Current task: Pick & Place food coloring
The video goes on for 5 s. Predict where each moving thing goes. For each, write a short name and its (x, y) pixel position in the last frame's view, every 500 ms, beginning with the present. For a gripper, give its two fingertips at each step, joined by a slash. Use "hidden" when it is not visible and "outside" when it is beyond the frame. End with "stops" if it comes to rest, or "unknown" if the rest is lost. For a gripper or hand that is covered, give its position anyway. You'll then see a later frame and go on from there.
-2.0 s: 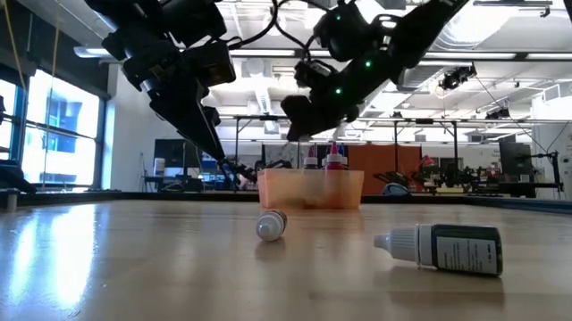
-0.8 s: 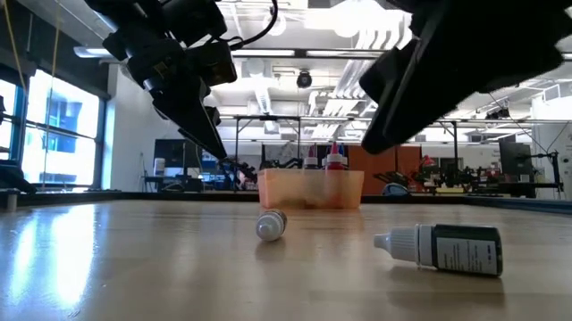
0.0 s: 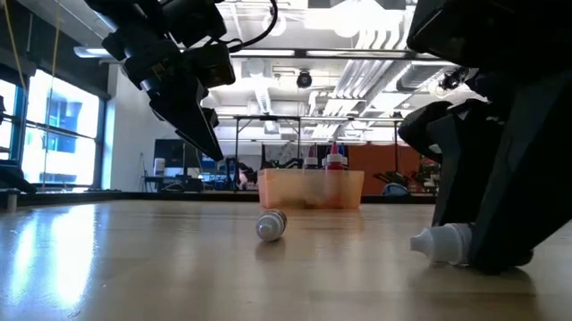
dark green food coloring bottle: (474, 245) (347, 177) (306, 177) (294, 193) (291, 201) (291, 201) hidden hidden hidden hidden (291, 201)
small white-capped food coloring bottle: (272, 225) (272, 225) (272, 225) (272, 225) (272, 225) (272, 225) (272, 225) (276, 224) (284, 214) (293, 203) (299, 198)
robot's left gripper: (220, 157)/(212, 148) (218, 157)/(210, 147) (220, 155)/(211, 144) (220, 155)/(210, 145) (240, 117)/(213, 107) (289, 119)/(249, 111) (306, 199)/(260, 182) (293, 235)/(255, 223) (305, 155)/(291, 146) (315, 140)/(314, 140) (304, 163)/(305, 164)
robot's right gripper: (464, 282)/(432, 267) (347, 209)/(343, 203) (284, 152)/(287, 151) (277, 158)/(282, 152) (304, 99)/(310, 96) (396, 124)/(400, 122) (397, 114)/(402, 116) (389, 101)/(393, 104) stops

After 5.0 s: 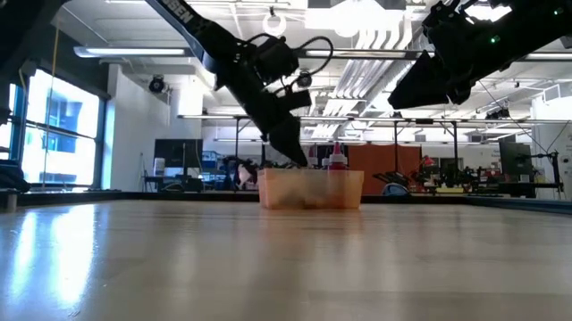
robot's left gripper: (304, 163)/(305, 164) (300, 167)/(303, 170) (246, 132)/(245, 134) (196, 104)/(188, 98) (167, 91)/(155, 84) (163, 110)/(154, 102) (162, 120)/(158, 115) (163, 119)/(158, 114) (161, 105)/(155, 98) (160, 97)/(152, 90) (160, 98)/(152, 90)
robot's right gripper: (389, 100)/(392, 104) (389, 100)/(392, 104) (397, 35)/(397, 39) (440, 57)/(436, 61) (450, 70)/(445, 74) (443, 81)/(443, 84) stops

